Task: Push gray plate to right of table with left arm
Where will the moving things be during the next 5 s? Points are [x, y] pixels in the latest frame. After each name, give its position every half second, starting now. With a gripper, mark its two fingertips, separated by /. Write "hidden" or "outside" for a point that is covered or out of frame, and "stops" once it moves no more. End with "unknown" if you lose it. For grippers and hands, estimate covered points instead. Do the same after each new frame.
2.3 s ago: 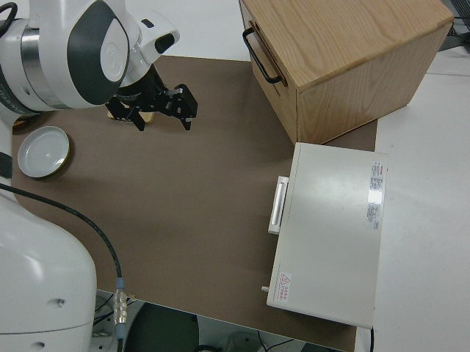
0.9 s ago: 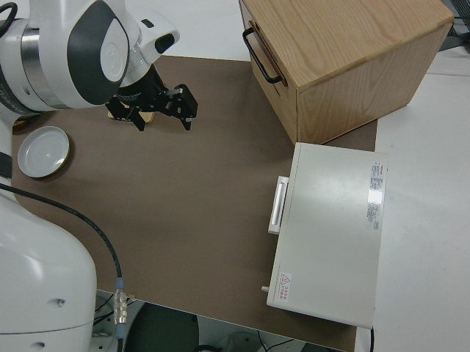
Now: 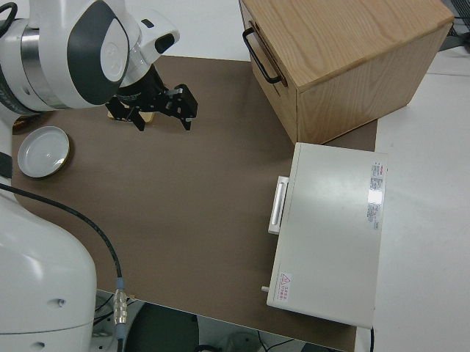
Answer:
gray plate: [43, 152] [43, 152] [43, 152] [43, 152] [43, 152] [43, 153] [39, 157] [48, 159] [59, 160] [76, 164] [95, 169]
left gripper: outside outside outside [21, 161]/[4, 173] [23, 162]/[12, 171] [23, 164]/[19, 168] [20, 164]/[17, 169] [28, 166]/[26, 170] [39, 169]/[37, 172] [55, 174]/[53, 177] [74, 179]/[72, 182]

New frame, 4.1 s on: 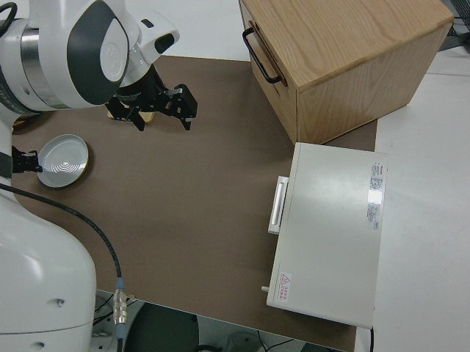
gray plate: [62, 161] [81, 166] [100, 171] [120, 175] [140, 180] [160, 184] [172, 187] [178, 189] stops
left gripper: [42, 169]/[40, 172] [60, 175]/[58, 178] [79, 181]/[77, 184] [98, 187]/[96, 190] [118, 192]/[116, 195] [138, 198]/[136, 201] [151, 201]/[147, 205] [157, 204]/[150, 208] [158, 196]/[141, 205] [147, 178]/[118, 192] [109, 155]/[77, 164]

